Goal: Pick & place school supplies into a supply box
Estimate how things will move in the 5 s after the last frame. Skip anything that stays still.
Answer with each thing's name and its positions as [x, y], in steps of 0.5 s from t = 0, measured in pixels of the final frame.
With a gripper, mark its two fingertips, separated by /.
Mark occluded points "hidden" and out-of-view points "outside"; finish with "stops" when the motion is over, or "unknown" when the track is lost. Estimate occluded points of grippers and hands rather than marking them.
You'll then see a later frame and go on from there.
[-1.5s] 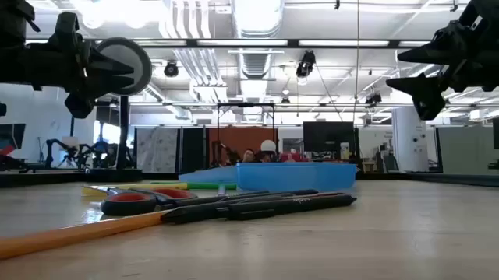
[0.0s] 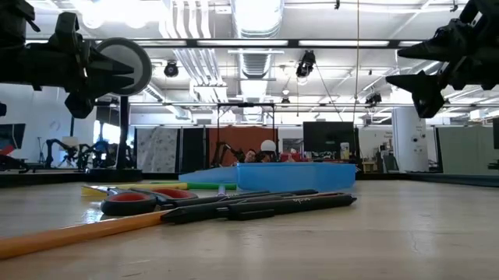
robot's left gripper: [137, 90]/[137, 83] [137, 90]/[137, 83] [138, 75]/[138, 65] [137, 72]/[137, 61] [134, 71]/[134, 61] [162, 61]/[163, 51] [199, 92]/[205, 83] [170, 99]/[172, 94] [177, 140]/[163, 141] [169, 167]/[150, 168] [166, 173]/[128, 179]
robot's right gripper: [397, 53]/[387, 77] [388, 47]/[383, 74] [376, 81]/[378, 105] [374, 71]/[375, 96] [373, 84]/[376, 109] [372, 100]/[376, 123] [371, 107]/[376, 130] [371, 112]/[376, 134] [381, 124]/[388, 147] [384, 130]/[390, 151] [388, 133]/[394, 155]

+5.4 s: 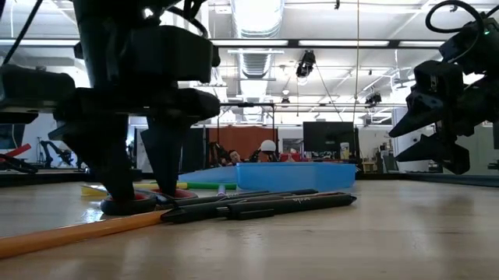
red and black scissors: [145, 198] [138, 200] [136, 190] [175, 138] [269, 101] [310, 144] hidden hidden hidden hidden hidden
yellow pen: [134, 189] [133, 189] [94, 190] [73, 191] stops
robot's left gripper: [166, 200]/[131, 212] [158, 220]/[132, 227] [155, 229]/[143, 233] [195, 140]/[194, 138] [289, 101]/[294, 97] [307, 145]/[312, 143] [308, 162]/[318, 160] [281, 106]/[288, 103] [210, 123]/[215, 122] [184, 165]/[185, 167] [185, 185]/[186, 189]
robot's right gripper: [390, 137]/[396, 158] [392, 139]/[398, 160] [391, 139]/[398, 160] [391, 139]/[397, 159] [383, 136]/[391, 156] [381, 135]/[390, 155] [382, 137]/[390, 156] [382, 137]/[390, 156] [383, 138]/[390, 156] [384, 140]/[391, 158] [386, 147]/[394, 164]

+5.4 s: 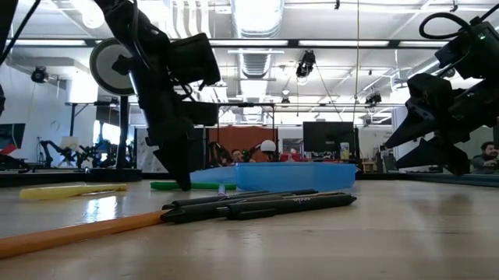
green marker: [193, 186] [190, 153] [207, 129] [285, 135] hidden hidden hidden hidden hidden hidden hidden
robot's left gripper: [184, 194]/[186, 196] [176, 192]/[177, 192] [225, 101]/[226, 100] [286, 148]/[287, 148] [218, 119]/[218, 119] [107, 141]/[122, 141] [99, 154]/[111, 155] [95, 161]/[106, 158] [120, 143]/[128, 138] stops
robot's right gripper: [386, 147]/[394, 164] [386, 147]/[394, 164] [385, 146]/[393, 164] [384, 145]/[393, 163] [387, 146]/[395, 164] [388, 148]/[395, 165] [406, 140]/[405, 160] [382, 122]/[377, 135] [374, 150]/[349, 154] [348, 191]/[317, 189] [345, 203]/[322, 200]

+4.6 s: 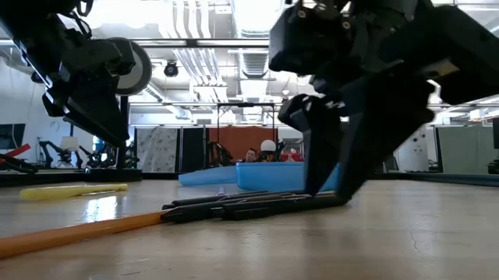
black pen with white logo: [282, 206] [279, 207] [305, 210] [304, 209] [311, 185] [320, 112] [318, 159] hidden hidden hidden hidden
brown pen: [290, 200] [290, 200] [288, 201] [289, 201] [294, 200] [309, 198] stops
robot's left gripper: [120, 144]/[126, 139] [121, 143]/[127, 139] [121, 143]/[126, 139] [121, 143]/[126, 139] [122, 142]/[128, 139] [134, 135]/[142, 130] [142, 131]/[154, 122] [96, 160]/[113, 155] [68, 181]/[86, 180] [74, 199]/[91, 201] [75, 200]/[87, 202]
robot's right gripper: [340, 194]/[313, 192] [342, 204]/[319, 200] [343, 211]/[321, 206] [342, 238]/[329, 232] [345, 190]/[344, 190] [331, 118]/[330, 118] [317, 164]/[314, 162] [311, 140]/[302, 133] [317, 109]/[319, 107] [317, 103]/[322, 105] [314, 101]/[322, 103]

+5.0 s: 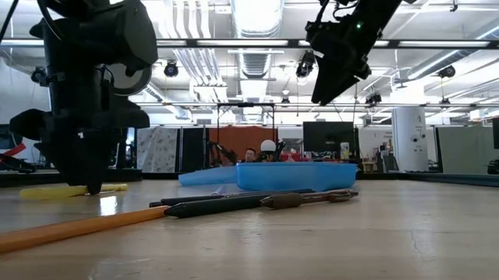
yellow pen: [73, 191] [72, 191] [130, 160] [188, 129] [280, 129] hidden hidden hidden hidden hidden hidden
robot's left gripper: [75, 200]/[87, 202] [81, 201]/[84, 201] [115, 185]/[116, 185] [202, 129]/[203, 129] [285, 130]/[286, 129] [301, 162]/[302, 162] [288, 158]/[300, 155] [260, 120]/[272, 117] [219, 134]/[233, 134] [201, 147]/[220, 145] [178, 126]/[201, 122]
robot's right gripper: [314, 101]/[322, 103] [315, 87]/[321, 87] [341, 86]/[345, 87] [348, 89]/[352, 91] [374, 86]/[378, 93] [379, 87]/[383, 94] [379, 88]/[383, 95] [377, 84]/[381, 91] [377, 85]/[382, 92] [378, 87]/[382, 93] [381, 87]/[383, 96]

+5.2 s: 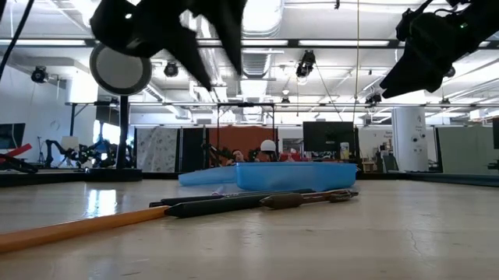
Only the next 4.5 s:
brown pen: [309, 198] [309, 198] [309, 198] [309, 198] [309, 198] [308, 198] [306, 198] [310, 194] [319, 171] [327, 148]
robot's left gripper: [215, 90]/[239, 78] [155, 77]/[175, 58] [122, 92]/[141, 75] [146, 101]/[162, 88] [149, 96]/[163, 82] [151, 96]/[166, 82] [155, 96]/[170, 82] [158, 97]/[172, 84] [164, 96]/[179, 84] [179, 91]/[194, 78]
robot's right gripper: [381, 87]/[383, 96] [381, 88]/[383, 96] [391, 98]/[388, 109] [412, 107]/[388, 120] [392, 145]/[360, 146] [361, 188]/[332, 181] [350, 206]/[325, 201] [340, 213]/[334, 211] [356, 151]/[352, 151] [322, 152]/[322, 152]

